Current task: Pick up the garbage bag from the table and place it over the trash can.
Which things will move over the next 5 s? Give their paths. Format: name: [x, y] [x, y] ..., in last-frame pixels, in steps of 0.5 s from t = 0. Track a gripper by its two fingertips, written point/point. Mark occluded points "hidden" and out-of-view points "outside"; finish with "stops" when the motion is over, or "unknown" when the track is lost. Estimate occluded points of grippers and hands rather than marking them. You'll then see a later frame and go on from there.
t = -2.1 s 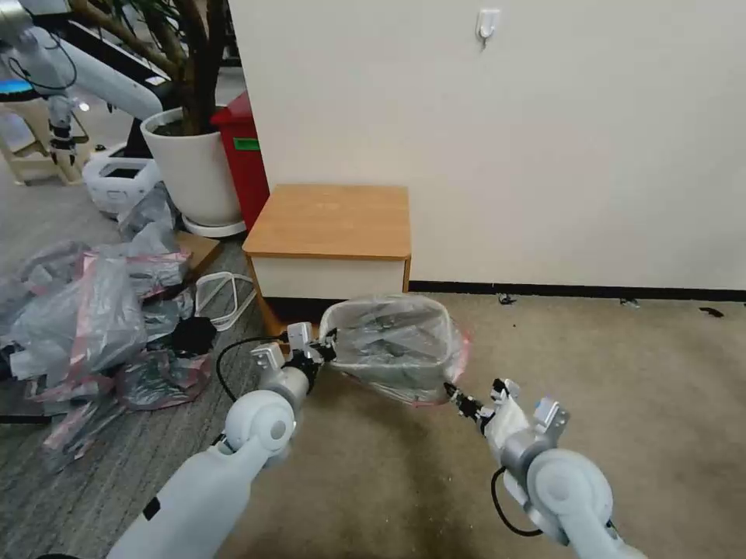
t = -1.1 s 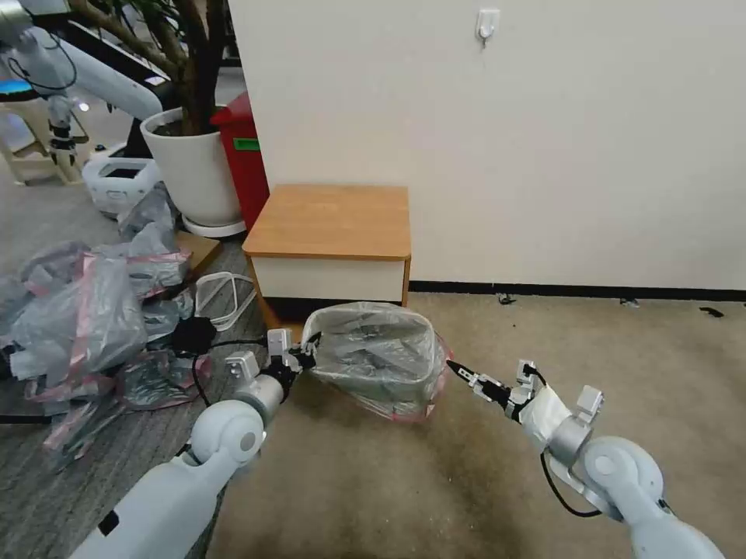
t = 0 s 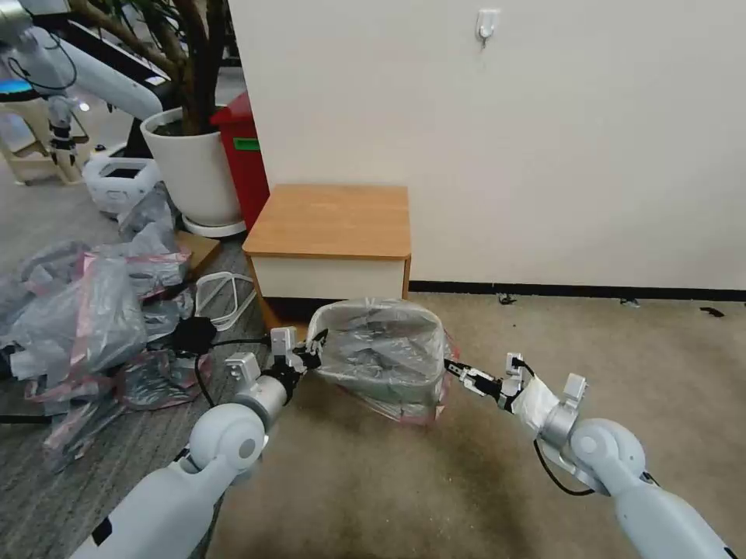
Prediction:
clear garbage bag: [382, 358] [384, 360] [389, 360] [394, 361] [395, 363] [388, 355] [380, 356] [383, 360] [387, 369] [392, 379] [400, 386]
pale green trash can: [378, 355] [381, 358] [387, 359] [392, 360] [394, 361] [386, 354] [378, 356] [381, 359] [385, 368] [391, 378] [398, 385]
robot's left gripper: [327, 333]/[328, 333] [329, 335]/[330, 335] [334, 338]/[336, 338] [341, 339]/[343, 339] [342, 338]/[344, 338] [332, 335]/[334, 335] [328, 339]/[329, 339] [328, 341]/[330, 340] [332, 347]/[334, 347] [336, 351]/[337, 352] [345, 353]/[347, 353]
robot's right gripper: [455, 367]/[438, 361] [450, 367]/[441, 364] [445, 367]/[444, 367] [445, 369]/[444, 369] [450, 373]/[450, 373] [462, 377]/[459, 378] [513, 361]/[489, 365] [528, 295]/[483, 315] [472, 302]/[432, 344] [433, 340]/[416, 373] [410, 374]/[409, 377]

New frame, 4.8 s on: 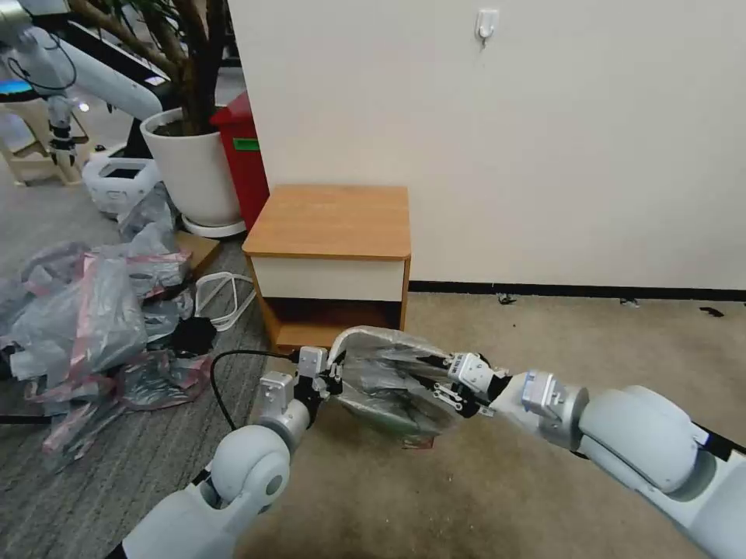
clear garbage bag: [397, 384] [403, 388] [409, 392] [413, 393] [417, 395] [419, 395] [422, 395] [425, 395] [427, 395] [427, 395] [422, 390]
pale green trash can: [396, 383] [402, 387] [407, 391] [411, 392] [414, 393] [417, 394] [420, 395] [422, 395] [425, 396] [425, 396] [420, 390]
robot's left gripper: [343, 352]/[344, 353] [347, 355]/[349, 356] [353, 357]/[355, 358] [357, 358]/[359, 358] [362, 359]/[364, 359] [366, 357]/[367, 357] [368, 358]/[370, 358] [371, 357]/[373, 357] [374, 356]/[375, 357] [374, 355]/[376, 356] [367, 354]/[369, 354]
robot's right gripper: [419, 360]/[413, 376] [405, 378]/[405, 378] [405, 393]/[405, 393] [408, 393]/[408, 393] [404, 394]/[404, 394] [401, 392]/[401, 393] [401, 393]/[401, 393] [405, 392]/[405, 392] stops

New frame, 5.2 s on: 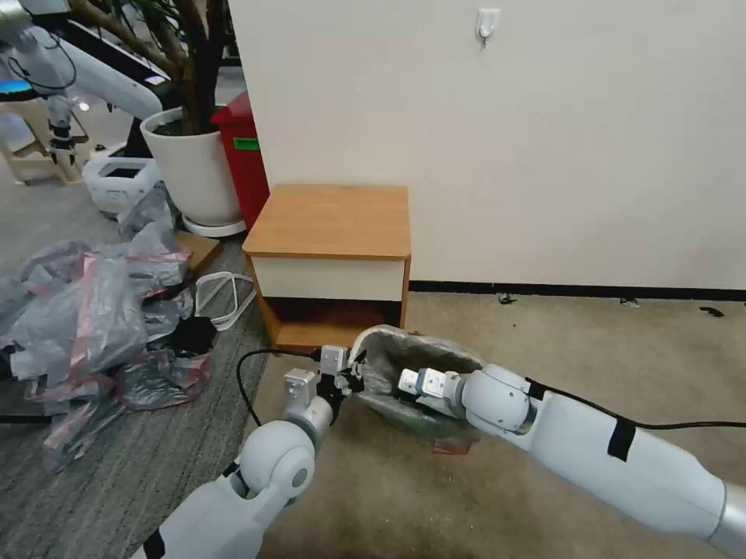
clear garbage bag: [420, 387] [418, 380] [416, 374] [415, 388] [413, 402] [409, 413] [398, 419] [388, 425] [383, 427] [386, 425] [389, 422]
pale green trash can: [417, 385] [415, 379] [413, 373] [411, 387] [410, 402] [405, 413] [396, 419] [387, 425] [382, 428] [385, 426] [388, 424]
robot's left gripper: [363, 351]/[365, 351] [365, 350]/[367, 350] [361, 348]/[363, 348] [360, 351]/[362, 350] [359, 373]/[361, 373] [346, 396]/[348, 395] [332, 411]/[334, 411] [317, 415]/[335, 413] [303, 419]/[341, 414] [312, 413]/[349, 410] [316, 407]/[353, 405]
robot's right gripper: [404, 391]/[404, 391] [411, 363]/[405, 378] [410, 337]/[391, 377] [431, 297]/[401, 344] [488, 238]/[440, 280] [493, 249]/[442, 284] [490, 256]/[440, 289] [492, 256]/[442, 289] [493, 254]/[443, 287] stops

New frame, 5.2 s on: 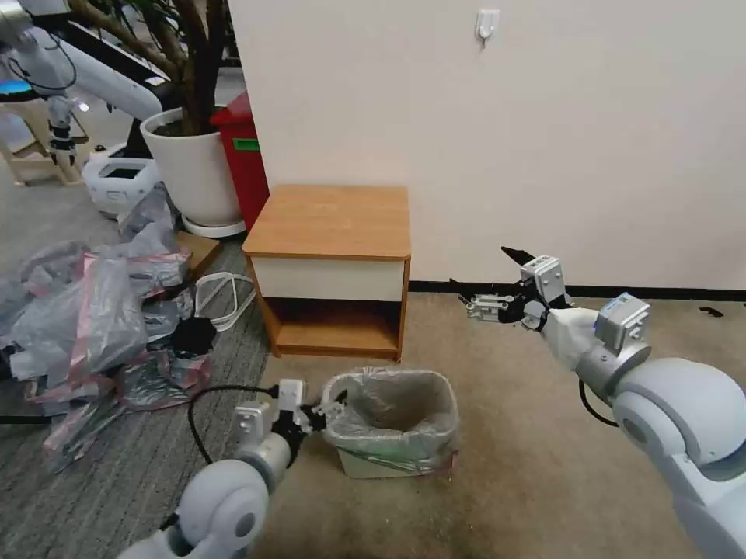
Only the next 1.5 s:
robot's left gripper: [311, 398]/[349, 399] [239, 326]/[286, 330] [149, 343]/[216, 341] [171, 365]/[234, 363]
robot's right gripper: [502, 251]/[451, 282] [564, 238]/[503, 255] [606, 296]/[534, 301] [574, 325]/[510, 334]

